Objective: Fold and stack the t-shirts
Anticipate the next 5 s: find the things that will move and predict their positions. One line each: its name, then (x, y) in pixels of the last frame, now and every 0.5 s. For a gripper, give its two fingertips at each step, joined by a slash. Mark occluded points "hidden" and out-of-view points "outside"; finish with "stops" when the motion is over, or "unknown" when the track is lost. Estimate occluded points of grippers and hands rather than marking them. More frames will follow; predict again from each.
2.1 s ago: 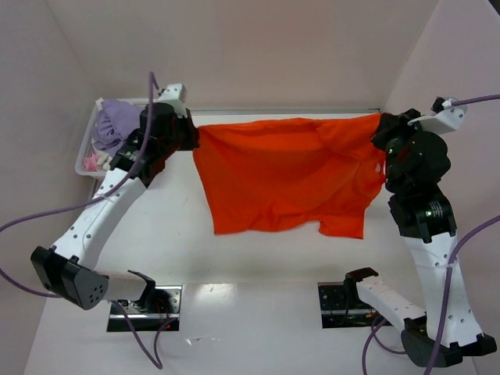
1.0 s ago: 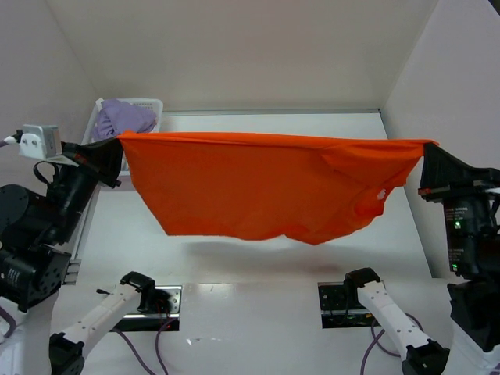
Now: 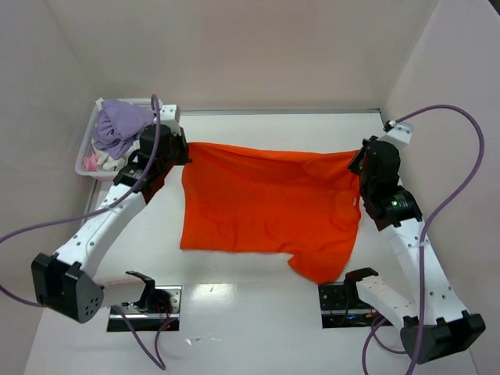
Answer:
orange t-shirt: (273, 204) (273, 201) (268, 189) (267, 182) (265, 181) (265, 189) (264, 192) (263, 186) stops
robot's left gripper: (188, 146)/(188, 146) (191, 146)/(191, 146) (193, 131)/(193, 131) (189, 122)/(189, 122) (188, 135)/(188, 135) (186, 143)/(186, 143) (188, 155)/(188, 155) (188, 138)/(188, 138) (191, 147)/(191, 147) stops
robot's right gripper: (361, 152)/(361, 152) (347, 150)/(347, 150) (343, 135)/(343, 135) (342, 122)/(342, 122) (336, 125)/(336, 125) (335, 142)/(335, 142) (331, 152)/(331, 152) (328, 130)/(328, 130) (320, 144)/(320, 144) (310, 134)/(325, 139) (307, 138)/(319, 142)

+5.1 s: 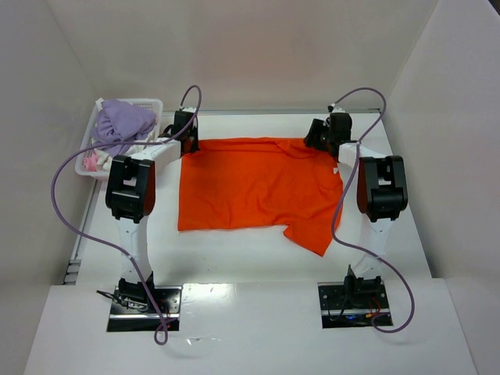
orange t-shirt: (263, 187) (263, 187) (263, 187) (263, 187) (263, 187) (261, 180) (259, 169) (263, 177) (263, 183) stops
robot's left gripper: (192, 147)/(192, 147) (192, 147)/(192, 147) (192, 147)/(192, 147) (192, 147)/(192, 147) (192, 147)/(192, 147) (179, 134)/(179, 134) (174, 120)/(174, 120) (191, 136)/(191, 136) (186, 152)/(186, 152) (185, 161)/(185, 161) (186, 163)/(186, 163)
robot's right gripper: (305, 141)/(317, 143) (309, 136)/(313, 136) (306, 130)/(317, 132) (307, 140)/(320, 143) (311, 141)/(311, 141) (316, 121)/(316, 121) (322, 105)/(322, 105) (327, 130)/(327, 130) (327, 151)/(327, 151) (325, 170)/(325, 170) (325, 174)/(325, 174)

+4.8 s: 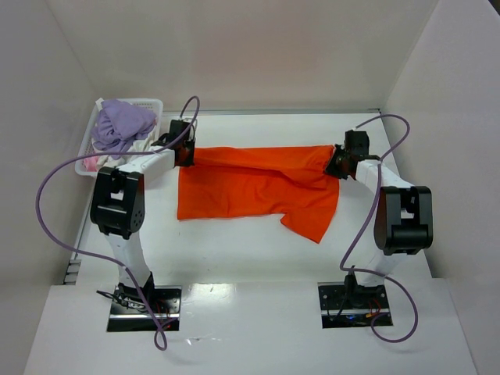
robot's left gripper: (186, 162)/(186, 162) (187, 163)/(187, 163) (180, 164)/(193, 165) (179, 148)/(195, 148) (194, 168)/(203, 168) (194, 171)/(209, 172) (184, 175)/(199, 174) (186, 177)/(200, 174) (185, 177)/(198, 174) (183, 179)/(193, 175) (188, 179)/(189, 178)
robot's right gripper: (325, 172)/(325, 172) (323, 180)/(325, 181) (320, 149)/(335, 157) (315, 155)/(326, 161) (313, 162)/(323, 167) (317, 154)/(331, 160) (321, 168)/(333, 174) (319, 176)/(329, 181) (324, 177)/(324, 177) stops

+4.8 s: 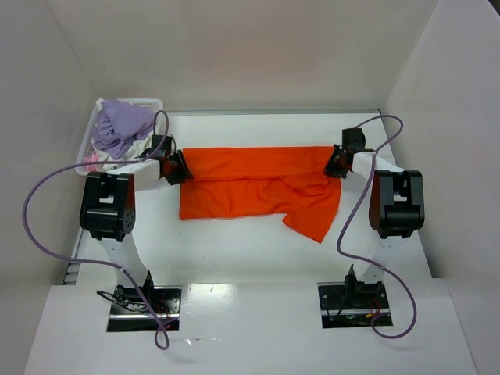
robot's left gripper: (185, 180)/(192, 177) (187, 178)/(187, 178) (183, 178)/(191, 175) (187, 174)/(187, 174) (181, 167)/(181, 167) (187, 169)/(187, 169) (185, 175)/(190, 174) (195, 171)/(199, 170) (198, 173)/(202, 172) (195, 175)/(195, 175) (184, 172)/(184, 172)
robot's right gripper: (326, 174)/(326, 174) (326, 172)/(326, 172) (326, 171)/(326, 171) (326, 171)/(326, 171) (331, 167)/(331, 167) (338, 168)/(338, 168) stops

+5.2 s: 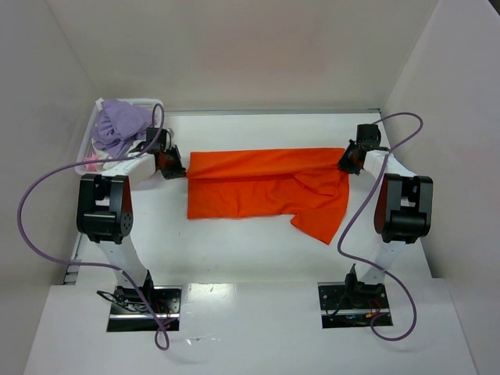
robot's left gripper: (186, 175)/(186, 175) (188, 183)/(190, 182) (185, 182)/(191, 180) (189, 156)/(202, 152) (203, 163)/(211, 161) (202, 167)/(206, 166) (201, 167)/(209, 165) (204, 164)/(204, 164) (199, 161)/(199, 161) (186, 157)/(200, 154) (193, 155)/(210, 154)
robot's right gripper: (340, 168)/(340, 168) (342, 166)/(342, 166) (339, 172)/(346, 175) (336, 165)/(350, 173) (338, 179)/(342, 181) (342, 182)/(342, 182) (339, 183)/(346, 187) (343, 187)/(343, 187) (342, 188)/(342, 188) (335, 173)/(345, 179) (329, 164)/(345, 172)

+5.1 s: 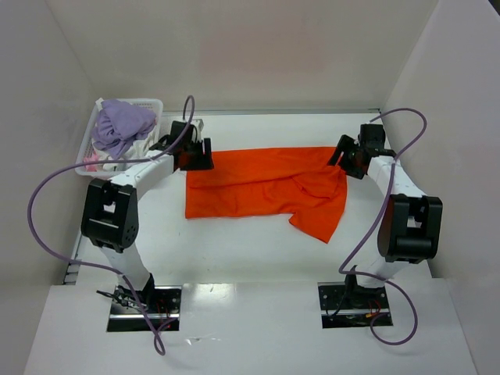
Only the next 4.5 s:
orange t-shirt: (270, 186) (270, 185) (267, 183) (256, 181) (254, 181) (254, 180) (255, 177) (256, 174) stops
robot's left gripper: (196, 167)/(213, 166) (201, 178)/(217, 176) (199, 170)/(214, 167) (186, 166)/(201, 161) (185, 166)/(199, 161) (185, 166)/(200, 161) (186, 165)/(200, 160) (186, 165)/(201, 160) (185, 164)/(201, 159) (171, 150)/(194, 146)
robot's right gripper: (329, 164)/(346, 172) (328, 167)/(346, 176) (328, 169)/(345, 178) (326, 160)/(342, 168) (322, 165)/(324, 166) (319, 165)/(319, 165) (318, 155)/(318, 155) (317, 147)/(317, 147) (318, 148)/(324, 149) (325, 151)/(348, 161)

